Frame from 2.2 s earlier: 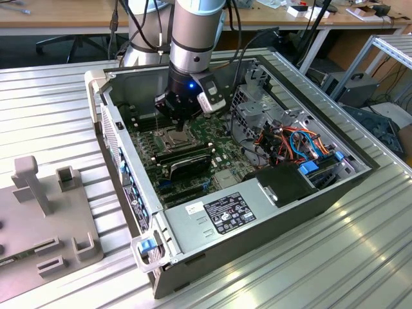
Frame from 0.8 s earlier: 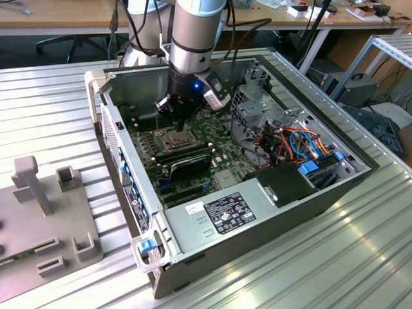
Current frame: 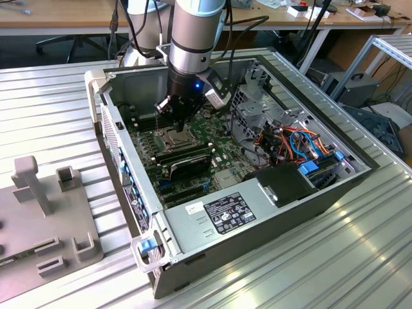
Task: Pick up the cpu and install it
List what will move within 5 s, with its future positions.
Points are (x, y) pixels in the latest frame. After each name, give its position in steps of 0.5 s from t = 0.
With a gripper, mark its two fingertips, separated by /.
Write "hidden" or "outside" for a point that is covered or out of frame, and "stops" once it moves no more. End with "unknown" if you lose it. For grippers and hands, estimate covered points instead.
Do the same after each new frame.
gripper: (179, 129)/(179, 129) (179, 129)/(179, 129) (178, 129)/(178, 129) (176, 130)/(176, 130) (172, 131)/(171, 131) (168, 132)/(168, 132) (166, 132)/(165, 132) (162, 133)/(162, 133) stops

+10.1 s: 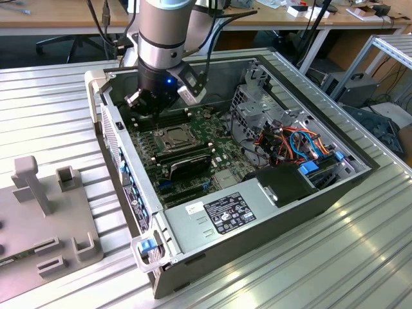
thin metal CPU socket lever: (157, 121) (157, 121) (157, 121) (158, 120) (160, 120) (166, 121) stops
gripper: (154, 121)/(154, 121) (153, 118)/(153, 118) (153, 117)/(153, 117) (155, 117)/(155, 117) (157, 117)/(157, 117) (161, 117)/(161, 117) (165, 117)/(165, 117) stops

